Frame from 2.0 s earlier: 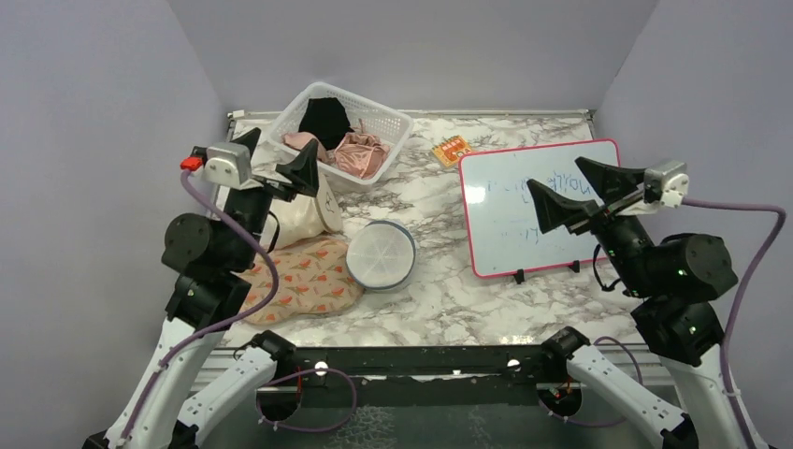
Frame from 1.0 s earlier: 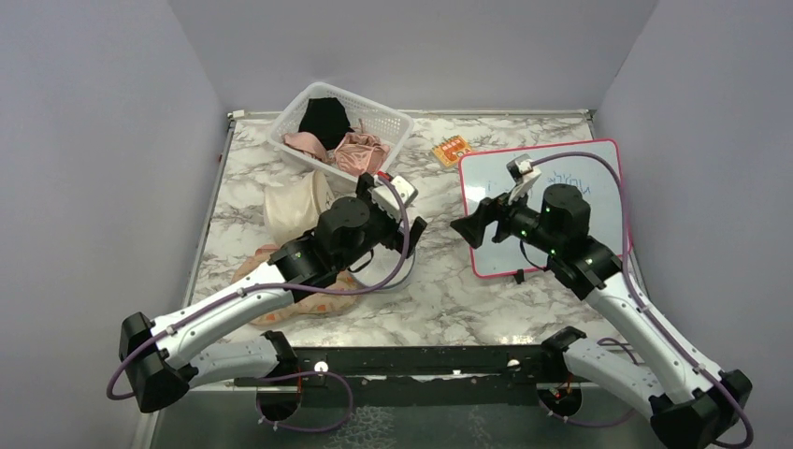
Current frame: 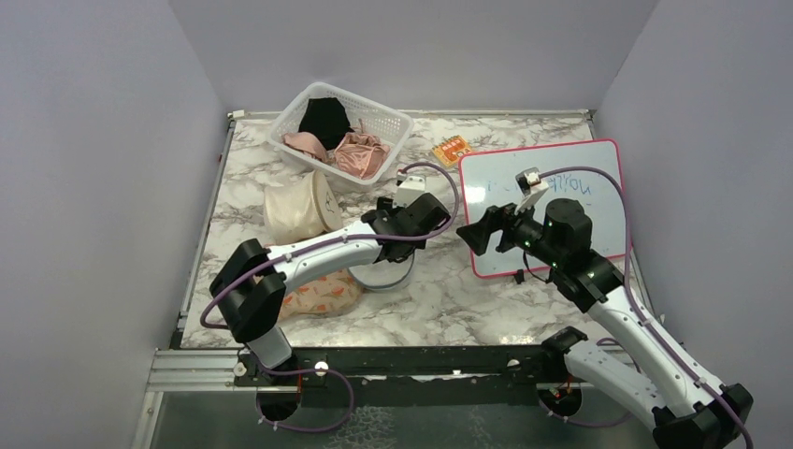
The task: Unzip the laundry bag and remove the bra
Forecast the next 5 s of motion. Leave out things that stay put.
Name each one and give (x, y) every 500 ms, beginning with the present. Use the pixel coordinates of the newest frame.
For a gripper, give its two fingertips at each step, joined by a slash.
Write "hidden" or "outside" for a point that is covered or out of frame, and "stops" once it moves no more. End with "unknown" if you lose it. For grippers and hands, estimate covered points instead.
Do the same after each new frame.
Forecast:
white mesh laundry bag: (382, 256) (393, 258) (410, 284) (410, 284) (406, 284) (402, 285) (407, 270) (424, 235) (392, 267) (388, 277) (389, 278)
robot's left gripper: (387, 229)/(411, 232) (410, 227)/(413, 230) (422, 263)/(425, 273) (423, 252)/(443, 291) (428, 250)/(458, 274) (427, 256)/(442, 267) (420, 259)/(422, 261) (425, 220)/(427, 223) (404, 254)/(406, 257) (380, 266)/(400, 279) (395, 241)/(427, 254)
robot's right gripper: (459, 228)/(488, 216) (458, 239)/(487, 228) (450, 248)/(476, 239) (464, 240)/(494, 236) (476, 234)/(509, 231) (473, 236)/(506, 233) (463, 241)/(492, 236) (450, 251)/(475, 243) (438, 265)/(455, 258) (429, 266)/(443, 259) (439, 257)/(458, 248)

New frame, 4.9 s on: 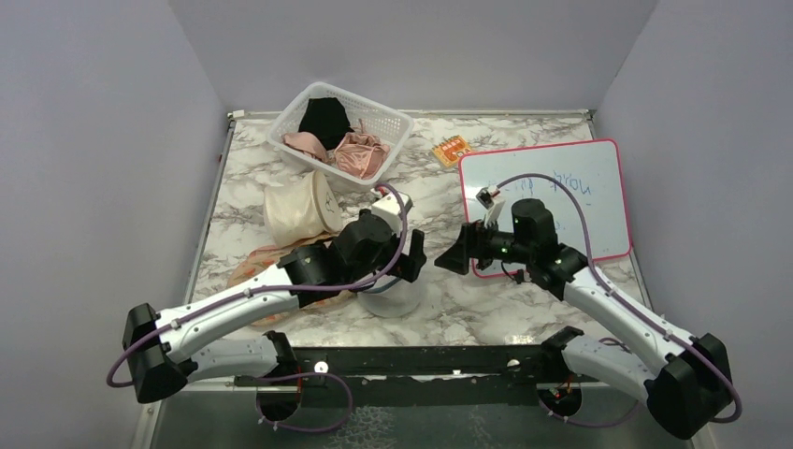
white mesh laundry bag: (389, 278) (387, 278) (386, 272) (390, 257) (395, 253) (399, 253) stops
robot's left gripper: (392, 243)/(425, 258) (390, 245)/(417, 256) (400, 250)/(404, 252) (402, 227)/(405, 229) (406, 234)/(408, 237) (410, 237)/(411, 241) (412, 241)/(414, 245) (413, 242)/(415, 245) (413, 242)/(415, 246) (413, 242)/(415, 246) (413, 236)/(415, 241)
robot's right gripper: (436, 260)/(454, 251) (445, 258)/(466, 249) (446, 261)/(468, 252) (444, 261)/(465, 252) (434, 255)/(447, 241) (427, 250)/(433, 239) (422, 251)/(423, 240) (420, 252)/(421, 247) (421, 249)/(421, 245) (421, 244)/(421, 242) (423, 241)/(424, 240)

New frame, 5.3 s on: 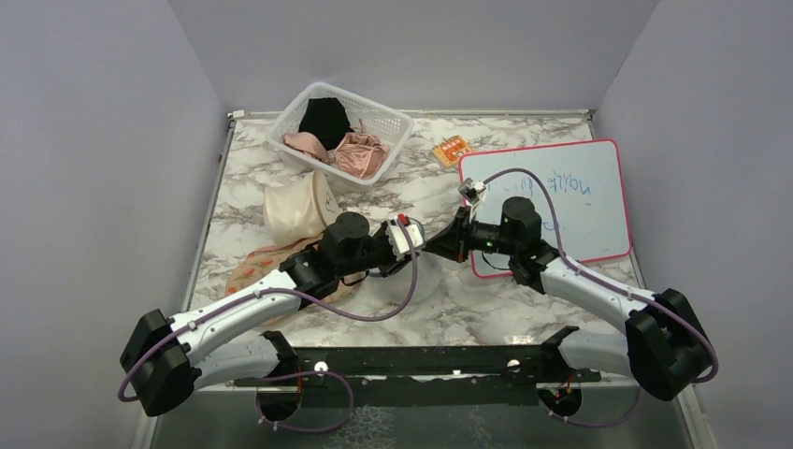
robot's right gripper: (422, 246)/(422, 246) (422, 252)/(423, 252) (432, 234)/(433, 234) (429, 234)/(430, 233) (427, 246)/(427, 245) (421, 250)/(422, 249) (424, 243)/(425, 243) (433, 231)/(434, 230) (425, 225)/(426, 225) (420, 233)/(420, 232) (422, 242)/(422, 241)

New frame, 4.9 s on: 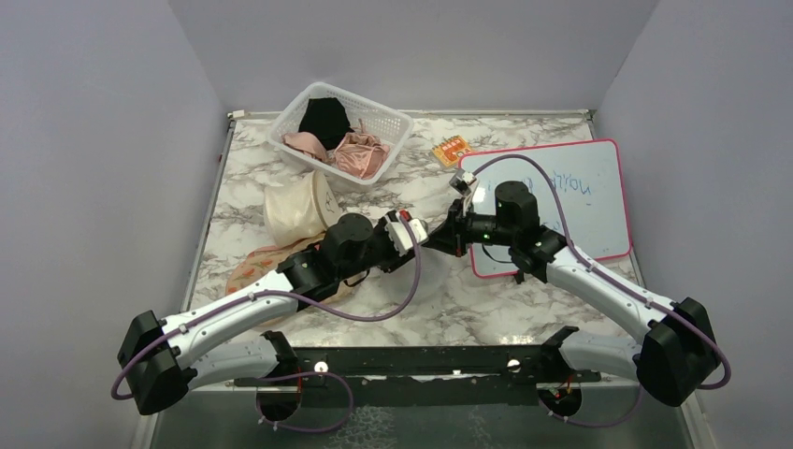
robot's left gripper: (408, 229)/(417, 245) (407, 232)/(416, 251) (409, 231)/(417, 250) (407, 237)/(411, 247) (414, 239)/(416, 245) (409, 244)/(410, 248) (410, 245)/(412, 250) (405, 239)/(413, 256) (402, 236)/(415, 254) (406, 228)/(421, 248) (413, 231)/(417, 237)
robot's right gripper: (422, 242)/(422, 241) (423, 246)/(424, 245) (423, 246)/(424, 245) (423, 247)/(424, 246) (423, 249)/(424, 248) (433, 235)/(434, 234) (436, 232)/(437, 231) (434, 238)/(435, 237) stops

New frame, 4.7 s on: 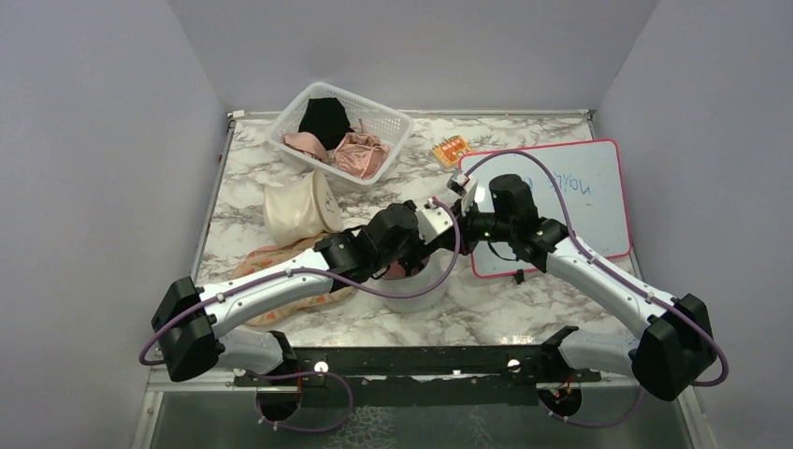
white mesh laundry bag: (411, 269) (407, 269) (404, 264) (403, 259) (402, 256) (401, 256) (401, 256) (401, 256) (401, 258) stops
robot's left gripper: (409, 225)/(423, 244) (410, 238)/(412, 241) (413, 235)/(415, 238) (411, 232)/(413, 235) (389, 229)/(405, 251) (379, 227)/(398, 251) (384, 218)/(403, 242) (389, 218)/(408, 243) (399, 224)/(405, 233) (396, 236)/(398, 240) (400, 231)/(401, 235)
robot's right gripper: (433, 242)/(434, 241) (431, 240)/(432, 239) (418, 235)/(419, 234) (412, 227)/(413, 226) (419, 229)/(419, 228) (419, 232)/(420, 231) (419, 233)/(419, 232) (419, 234)/(419, 233) (418, 234)/(419, 233) (417, 233)/(417, 232) (408, 225)/(408, 224)

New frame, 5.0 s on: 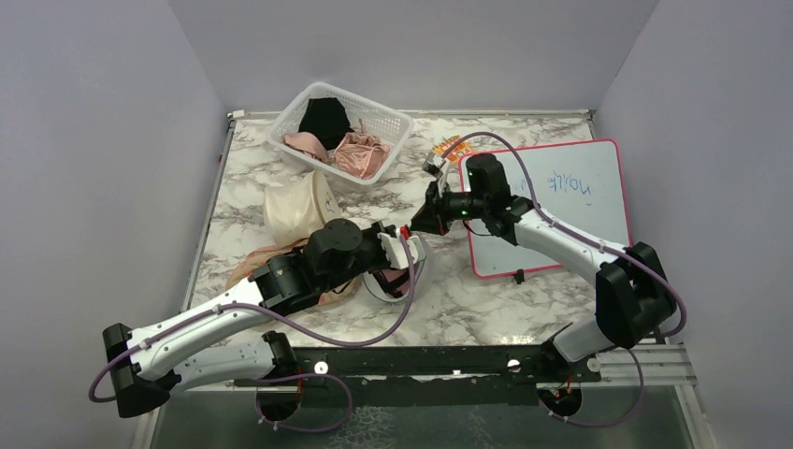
pink bra with black straps: (394, 274) hidden hidden (392, 268) (392, 269) (395, 269) (395, 269) hidden hidden (399, 256) (399, 256)
robot's left gripper: (400, 231)/(401, 234) (389, 227)/(393, 234) (382, 230)/(395, 252) (389, 229)/(393, 237) (386, 235)/(388, 238) (391, 228)/(393, 232) (395, 224)/(397, 228) (394, 223)/(397, 229) (362, 203)/(387, 224) (327, 245)/(359, 236) (348, 263)/(358, 248)
robot's right gripper: (408, 225)/(408, 224) (406, 224)/(406, 223) (413, 232)/(413, 231) (414, 234)/(414, 233) (410, 225)/(410, 224) (412, 228)/(420, 216) (417, 236)/(425, 214) (396, 237)/(395, 213) (404, 226)/(415, 204) (414, 239)/(425, 219) (416, 240)/(428, 219)

